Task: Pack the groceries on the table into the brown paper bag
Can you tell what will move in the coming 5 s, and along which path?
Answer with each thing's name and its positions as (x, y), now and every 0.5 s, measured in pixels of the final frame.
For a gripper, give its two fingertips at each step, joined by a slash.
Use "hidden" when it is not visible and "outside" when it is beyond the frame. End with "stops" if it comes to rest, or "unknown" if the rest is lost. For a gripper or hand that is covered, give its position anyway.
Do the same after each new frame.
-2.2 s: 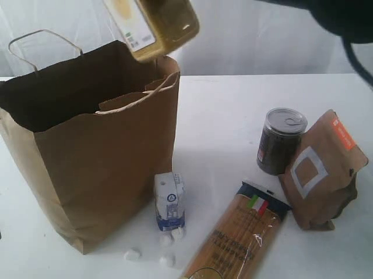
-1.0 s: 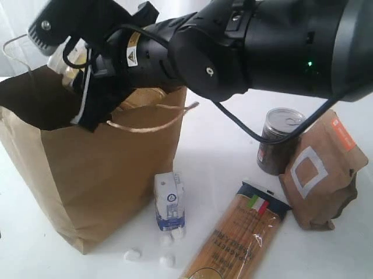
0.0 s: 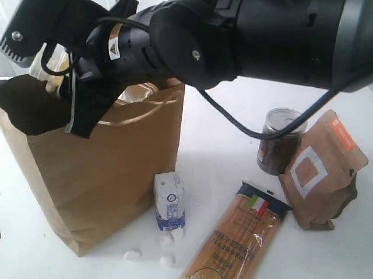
robot's right gripper: (67, 90)/(82, 51) (65, 83)/(85, 38) (62, 79)/(84, 31) outside outside (251, 60)/(298, 44) (266, 68)/(313, 48) (264, 70)/(316, 57) (276, 75)/(328, 69) (290, 105)/(335, 104) (279, 108)/(316, 99)

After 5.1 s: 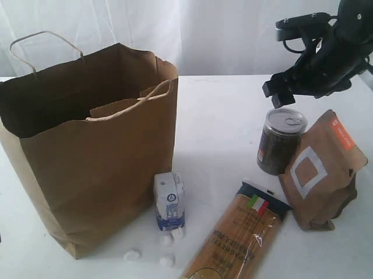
dark can with silver lid: (281, 141) (281, 141) (281, 141) (280, 141) (274, 143) (272, 128) (270, 109) (267, 86) (263, 73) (260, 67) (249, 54)
robot's right gripper: (276, 105)/(314, 96) (267, 103)/(304, 94) (256, 123)/(298, 115) (258, 134)/(300, 125) (257, 142)/(291, 133) (256, 142)/(289, 133) (254, 117)/(289, 108) (242, 83)/(281, 70) (249, 65)/(291, 51) (250, 65)/(292, 52) (235, 58)/(277, 42)

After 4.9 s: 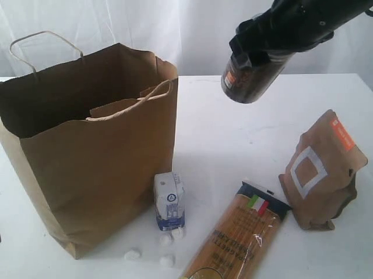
dark can with silver lid: (257, 62) (215, 23) (161, 14) (118, 47) (115, 73) (111, 99) hidden hidden hidden hidden hidden
robot's right gripper: (238, 62)/(280, 46) (211, 16)/outside outside (88, 61)/(129, 19) (65, 96)/(102, 56) (67, 99)/(106, 67) (80, 107)/(117, 79) (61, 98)/(101, 72) (37, 106)/(80, 82) (55, 107)/(94, 80) (90, 98)/(118, 63)

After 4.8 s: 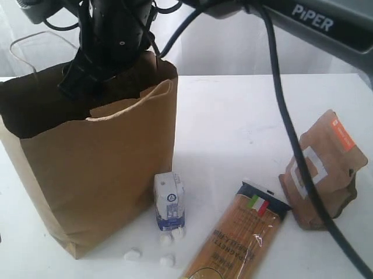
robot's right gripper: (92, 96)/(123, 63) (76, 108)/(99, 70) (63, 124)/(95, 85) (61, 107)/(96, 66) (52, 74)/(93, 36) (84, 20)/outside outside (277, 116)/(334, 88) (211, 194)/(257, 169) (155, 211)/(203, 180) (154, 210)/(198, 183)

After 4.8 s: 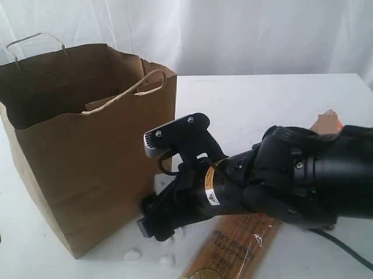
blue and white milk carton: (170, 201) (170, 201) (183, 190) (209, 167) (219, 150) (223, 130) (228, 111) (234, 115) (244, 157) (245, 129) (201, 74)
brown pouch with orange label: (323, 171) (323, 171) (323, 171) (323, 171) (324, 170) (327, 167) (330, 164) stops
robot's right gripper: (148, 214)/(194, 184) (144, 201)/(188, 177) (170, 189)/(194, 177) (199, 163)/(220, 147) (209, 179)/(220, 154) (271, 200)/(286, 175) (222, 95)/(247, 80) (214, 84)/(243, 75) (216, 138)/(239, 119) (237, 147)/(258, 124) (211, 13)/outside

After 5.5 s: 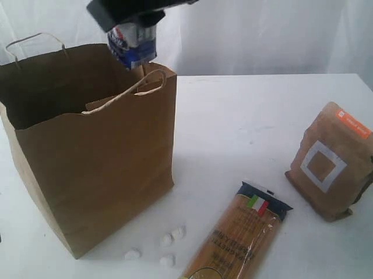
blue and white milk carton: (132, 33) (82, 61) (80, 88) hidden hidden hidden hidden hidden hidden hidden hidden
robot's right gripper: (110, 12)/outside (61, 53)/(90, 30) (61, 91)/(86, 70) (51, 88)/(82, 64) (52, 98)/(88, 69) (49, 40)/(91, 9) (118, 36)/(160, 3) (183, 73)/(221, 35) (241, 184)/(264, 145) (176, 219)/(194, 181) outside/(141, 249)

